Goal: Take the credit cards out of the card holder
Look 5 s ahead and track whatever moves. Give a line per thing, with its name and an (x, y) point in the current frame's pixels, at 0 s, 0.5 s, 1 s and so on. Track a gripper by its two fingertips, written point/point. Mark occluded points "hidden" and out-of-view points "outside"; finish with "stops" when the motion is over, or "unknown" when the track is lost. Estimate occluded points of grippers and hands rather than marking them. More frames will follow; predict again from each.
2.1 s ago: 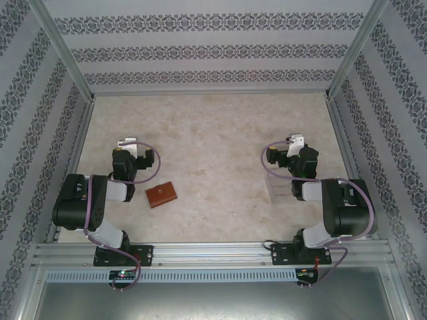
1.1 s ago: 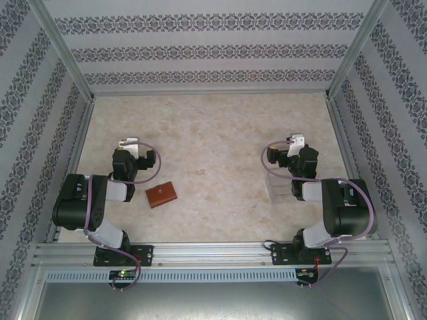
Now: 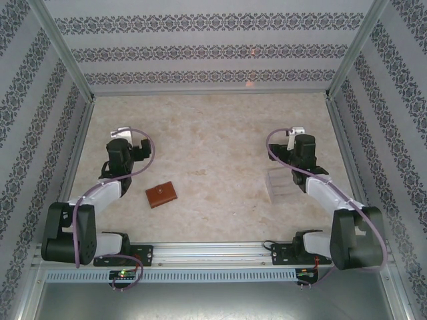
clear acrylic card stand: (282, 183) (282, 183) (282, 183) (282, 183) (282, 183) (282, 183) (282, 183) (280, 181) (266, 173) (241, 161) (229, 153)
robot's left gripper: (120, 142)/(144, 139) (118, 146)/(142, 139) (120, 149)/(145, 143) (117, 155)/(142, 152) stops
robot's right gripper: (274, 145)/(297, 145) (275, 158)/(296, 161) (274, 172)/(290, 177) (269, 183)/(280, 185) (269, 174)/(275, 174) (267, 173)/(272, 173) (267, 175)/(270, 175) (268, 174)/(268, 174) (253, 164)/(253, 164) (227, 150)/(227, 149) (210, 138)/(211, 138)

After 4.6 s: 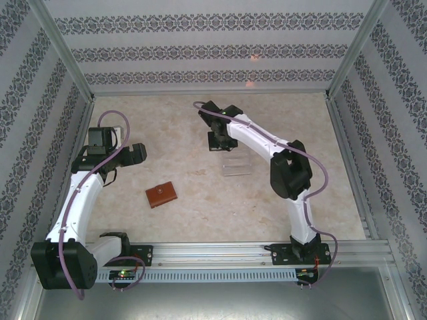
clear acrylic card stand: (236, 158) (227, 152) (218, 146) stops
robot's left gripper: (117, 156)/(141, 152) (118, 156)/(142, 151) (120, 156)/(143, 151) (120, 156)/(143, 152) (121, 157)/(144, 152) (132, 166)/(155, 162) (140, 178)/(164, 175) (137, 193)/(162, 187) (139, 196)/(163, 189) (138, 200)/(162, 191) (142, 204)/(167, 196)
robot's right gripper: (223, 148)/(223, 148) (209, 136)/(209, 136) (206, 135)/(206, 135) (205, 134)/(208, 134) (209, 122)/(213, 122) (239, 131)/(243, 131) (261, 139)/(266, 140) (259, 137)/(265, 138) stops

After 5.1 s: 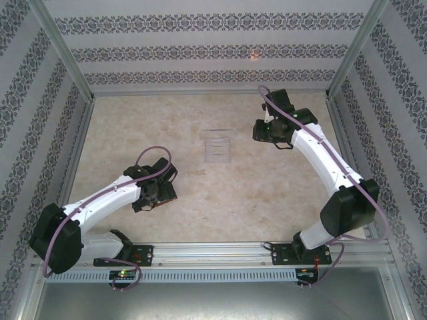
brown leather card holder: (161, 194) (161, 194) (161, 195) (169, 200) (175, 205) (176, 209) (177, 212) (179, 216) (181, 217) (184, 216) (190, 211)
robot's left gripper: (143, 204)/(167, 196) (151, 198)/(175, 194) (155, 186)/(177, 183) (160, 190)/(181, 188) (173, 200)/(195, 201) (171, 197)/(193, 203) (172, 204)/(193, 210) (173, 213)/(194, 217) (173, 214)/(194, 220) (178, 212)/(195, 216) (187, 206)/(206, 206)
robot's right gripper: (257, 135)/(264, 136) (259, 136)/(265, 137) (267, 140)/(274, 141) (272, 148)/(279, 149) (272, 151)/(279, 153) (272, 152)/(279, 154) (271, 154)/(279, 156) (270, 153)/(278, 155) (269, 154)/(276, 156) (268, 154)/(276, 155) (265, 155)/(272, 156)

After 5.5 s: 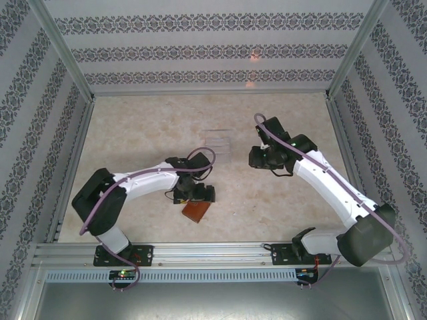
brown leather card holder: (197, 207) (197, 207) (197, 207) (197, 207) (198, 207) (199, 208) (199, 208) (200, 209) (205, 206) (210, 204) (212, 205)
robot's left gripper: (187, 202)/(209, 201) (170, 200)/(184, 199) (170, 206)/(181, 206) (173, 207)/(183, 207) (180, 201)/(191, 200) (191, 202)/(200, 202) (193, 205)/(200, 206) (195, 205)/(198, 206) (196, 205)/(198, 205) (194, 208)/(195, 207) (193, 209)/(194, 209)
robot's right gripper: (253, 161)/(261, 161) (238, 170)/(245, 170) (237, 169)/(245, 170) (233, 172)/(241, 172) (217, 186)/(224, 188) (206, 197)/(213, 199) (208, 199)/(215, 201) (207, 200)/(213, 203) (214, 198)/(216, 198) (218, 190)/(224, 191) (208, 196)/(225, 194)

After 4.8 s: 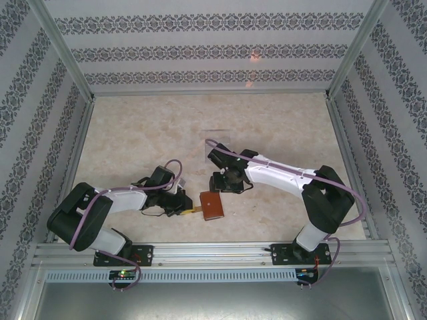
brown leather card holder: (211, 205) (212, 206) (212, 206) (212, 206) (212, 206) (212, 206) (210, 205) (208, 203) stops
robot's left gripper: (193, 210)/(194, 209) (194, 209)/(194, 209) (194, 209)/(194, 209) (193, 209)/(194, 209) (193, 209)/(193, 209) (191, 209)/(192, 209) (188, 208)/(189, 207) (181, 193)/(188, 191) (191, 201)/(200, 197) (188, 201)/(197, 198) (188, 201)/(196, 200)
robot's right gripper: (215, 190)/(227, 190) (203, 204)/(225, 200) (202, 207)/(225, 202) (205, 207)/(227, 202) (207, 204)/(229, 199) (215, 198)/(230, 195) (226, 197)/(226, 197) (221, 196)/(221, 196) (216, 197)/(216, 197) (216, 196)/(216, 196) (218, 198)/(226, 198)

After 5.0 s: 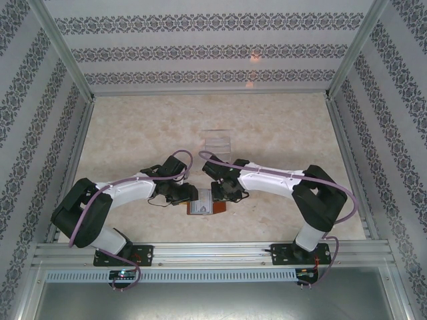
robot's right gripper: (218, 198)/(226, 198) (221, 200)/(236, 197) (221, 200)/(236, 197) (217, 193)/(229, 192) (208, 194)/(215, 194) (212, 195)/(218, 196) (214, 195)/(219, 196) (214, 195)/(219, 196) (212, 194)/(218, 195) (209, 194)/(212, 194) (206, 197)/(210, 198)

